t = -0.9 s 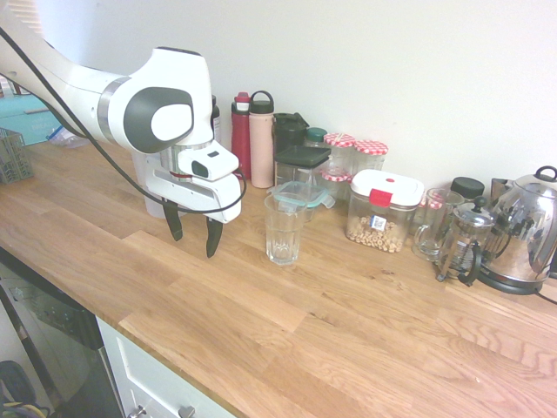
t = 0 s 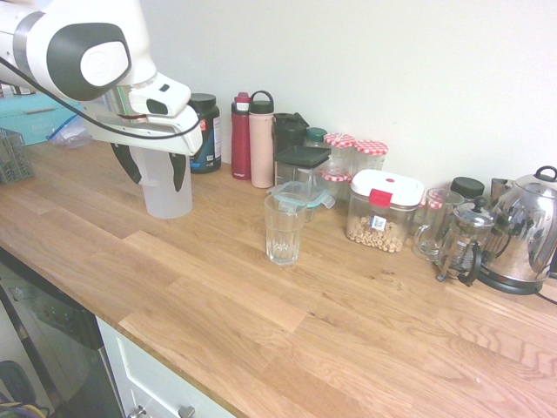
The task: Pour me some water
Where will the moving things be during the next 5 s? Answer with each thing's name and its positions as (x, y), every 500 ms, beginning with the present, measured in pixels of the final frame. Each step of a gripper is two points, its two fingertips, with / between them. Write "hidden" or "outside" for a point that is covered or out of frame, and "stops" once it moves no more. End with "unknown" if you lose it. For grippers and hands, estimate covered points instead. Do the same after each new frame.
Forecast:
translucent pitcher with blue lid: (163, 165) (163, 165) (163, 165) (163, 165) (160, 166) (160, 168) (160, 172) (206, 181) (259, 190) (309, 201) (308, 226)
gripper: (178, 182)/(140, 176) (153, 152)/(113, 151) (164, 150)/(128, 150) (163, 148)/(132, 149) (156, 149)/(141, 149) (146, 145)/(142, 145) (144, 147)/(140, 147) (170, 165)/(164, 164) (279, 185)/(273, 185) (327, 158)/(320, 158) (322, 169)/(316, 171)

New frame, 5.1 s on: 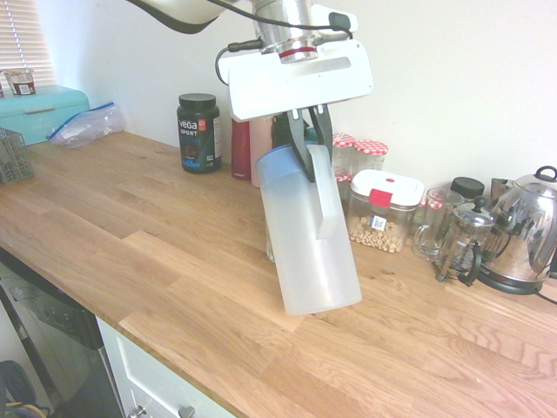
translucent pitcher with blue lid: (308, 229) (314, 239) (319, 240) (250, 213) (182, 185) (143, 165) (162, 163) (176, 161) (172, 163) stops
gripper: (321, 167)/(316, 169) (319, 175)/(314, 177) (323, 175)/(318, 177) (323, 148)/(317, 150) (216, 128)/(209, 129) (121, 137)/(116, 136) (141, 140)/(138, 140) (161, 148)/(158, 147) (158, 146)/(155, 146) (158, 147)/(143, 146) (123, 144)/(95, 141)

